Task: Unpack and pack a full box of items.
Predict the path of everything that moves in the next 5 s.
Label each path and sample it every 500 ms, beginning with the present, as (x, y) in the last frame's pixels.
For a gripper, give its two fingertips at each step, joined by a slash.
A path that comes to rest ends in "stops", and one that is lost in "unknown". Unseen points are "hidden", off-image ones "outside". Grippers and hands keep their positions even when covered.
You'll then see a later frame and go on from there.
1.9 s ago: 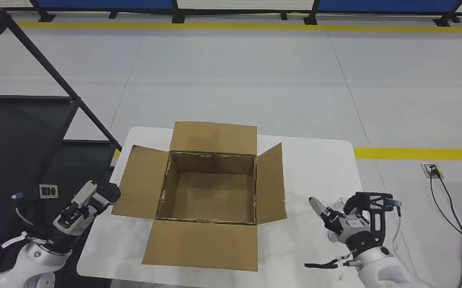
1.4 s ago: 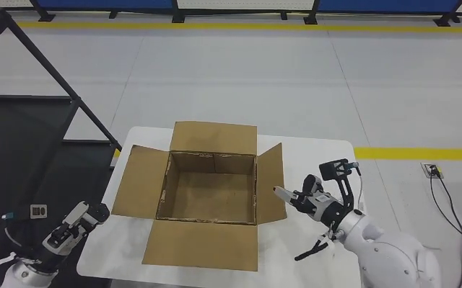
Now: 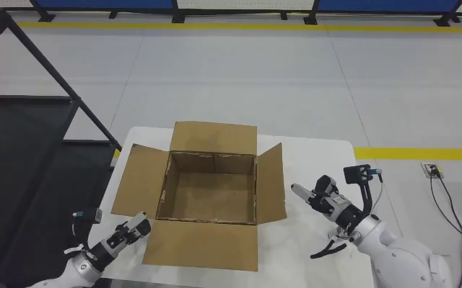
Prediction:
small spray can: (336, 233) (336, 233) (336, 233) (336, 232) (336, 231) (346, 196) (231, 170) hidden hidden hidden (209, 189)
robot's left gripper: (146, 222)/(143, 213) (151, 225)/(150, 217) (150, 226)/(150, 219) (139, 222)/(135, 213) (139, 222)/(135, 213) (139, 222)/(135, 213) (139, 222)/(135, 213) (123, 222)/(112, 208) (124, 221)/(114, 206) (126, 219)/(117, 204) (134, 215)/(129, 201)
robot's right gripper: (290, 188)/(319, 180) (294, 188)/(322, 181) (309, 201)/(345, 199) (321, 223)/(362, 232) (327, 226)/(355, 235) (341, 194)/(354, 195) (223, 164)/(235, 157) (203, 186)/(212, 179) (193, 198)/(211, 183) (171, 183)/(205, 157) (218, 156)/(269, 138)

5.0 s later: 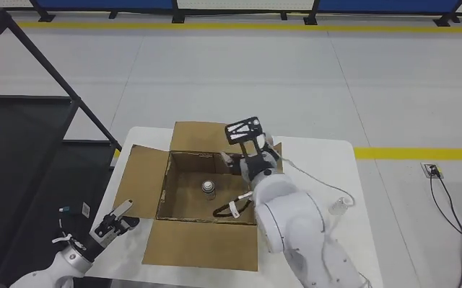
small white bottle: (339, 206) (339, 206) (339, 206) (342, 201) (272, 174) (230, 176) (230, 187) hidden (230, 189) (230, 189) hidden
robot's left gripper: (134, 215)/(129, 201) (136, 212)/(132, 197) (138, 212)/(136, 196) (137, 211)/(135, 196) (138, 211)/(135, 195) (132, 213)/(125, 198) (134, 212)/(128, 196) (133, 212)/(127, 197) (130, 215)/(125, 198) (121, 211)/(116, 195) (133, 202)/(131, 190)
robot's right gripper: (218, 156)/(269, 138) (333, 184)/(380, 199) (325, 196)/(363, 210) (337, 194)/(345, 197) (292, 149)/(303, 147) (220, 177)/(228, 172) (223, 187)/(231, 182) (216, 193)/(235, 180) (197, 183)/(234, 161) (254, 160)/(281, 148) (276, 181)/(293, 179)

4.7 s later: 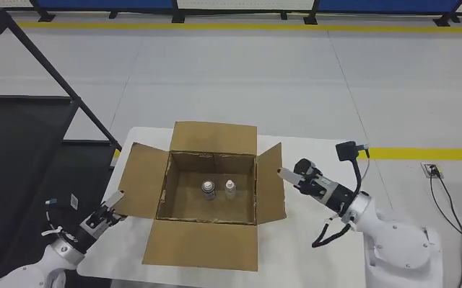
brown cardboard box: (205, 194) (206, 194) (207, 195) (207, 196) (207, 196) (207, 196) (207, 196) (207, 195) (208, 192) (209, 182) (209, 181)
robot's left gripper: (125, 206)/(121, 192) (142, 200)/(142, 192) (166, 200)/(172, 193) (172, 201)/(179, 191) (173, 202)/(183, 188) (173, 201)/(181, 186) (145, 215)/(147, 203) (150, 255)/(155, 251) (157, 245)/(154, 248) (160, 226)/(153, 226) (162, 207)/(162, 199)
robot's right gripper: (278, 173)/(297, 165) (264, 186)/(279, 181) (227, 185)/(245, 178) (206, 192)/(230, 178) (198, 198)/(226, 182) (197, 197)/(226, 182) (202, 186)/(230, 167) (211, 168)/(239, 156) (240, 129)/(265, 133) (243, 127)/(266, 136) (240, 127)/(255, 138)

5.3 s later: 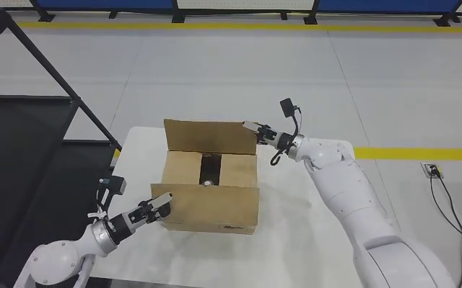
brown cardboard box: (209, 181) (208, 186) (207, 192) stops
clear tape strip: (296, 198) (296, 198) (296, 198) (296, 198) (296, 198) (296, 198) (296, 197) (295, 192) (295, 187) (295, 182) (300, 171)
robot's left gripper: (167, 204)/(170, 195) (171, 199)/(179, 187) (174, 193)/(184, 180) (176, 186)/(184, 172) (173, 182)/(176, 163) (174, 181)/(175, 160) (175, 179)/(175, 157) (174, 178)/(175, 156) stops
robot's right gripper: (243, 122)/(254, 133) (241, 129)/(249, 134) (234, 153)/(247, 160) (225, 166)/(239, 175) (224, 169)/(238, 177) (244, 177)/(250, 176) (264, 203)/(270, 205) (268, 197)/(274, 204) (285, 188)/(287, 194) (291, 174)/(289, 181) (288, 165)/(289, 171)

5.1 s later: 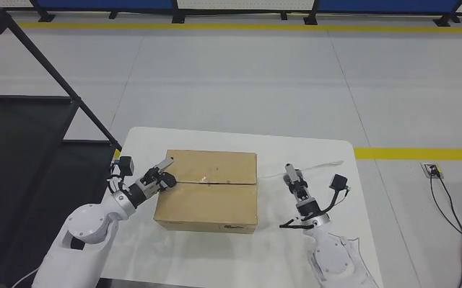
clear tape strip: (301, 169) (303, 176) (274, 168) (249, 173) (228, 178) (222, 181) stops
robot's left gripper: (172, 179)/(171, 157) (171, 182)/(170, 161) (168, 187)/(165, 166) (163, 189)/(158, 169) (150, 183)/(138, 164) (159, 175)/(150, 156) (166, 175)/(163, 157) (158, 181)/(166, 186) (170, 180)/(205, 209) (173, 182)/(209, 214) (188, 188)/(206, 206)
robot's right gripper: (288, 165)/(290, 171) (276, 171)/(284, 175) (254, 168)/(271, 169) (230, 164)/(252, 164) (221, 162)/(245, 162) (228, 163)/(249, 161) (239, 180)/(254, 168) (245, 181)/(256, 169) (263, 179)/(269, 169) (267, 177)/(272, 169) (271, 177)/(275, 170)

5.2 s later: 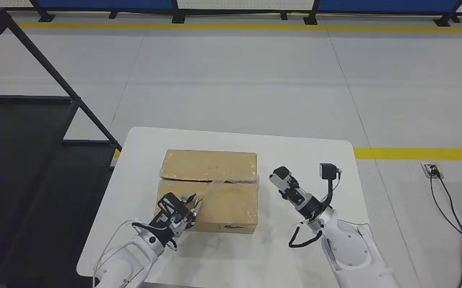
clear tape strip: (224, 184) (225, 184) (225, 184) (226, 185) (227, 188) (226, 192) (226, 197) (225, 201) stops
robot's left gripper: (193, 191)/(203, 201) (201, 196)/(201, 197) (207, 200)/(207, 201) (209, 200)/(210, 200) (210, 198)/(212, 197) (206, 195)/(208, 192) (204, 194)/(206, 190) (198, 190)/(199, 187) (197, 214)/(202, 217) (190, 220)/(210, 246) (191, 226)/(208, 250)
robot's right gripper: (271, 178)/(275, 170) (270, 178)/(274, 170) (256, 193)/(265, 174) (240, 187)/(249, 172) (233, 185)/(243, 171) (231, 184)/(242, 172) (232, 182)/(242, 171) (233, 180)/(243, 171) (236, 183)/(245, 169) (243, 185)/(250, 171) (241, 181)/(248, 169)

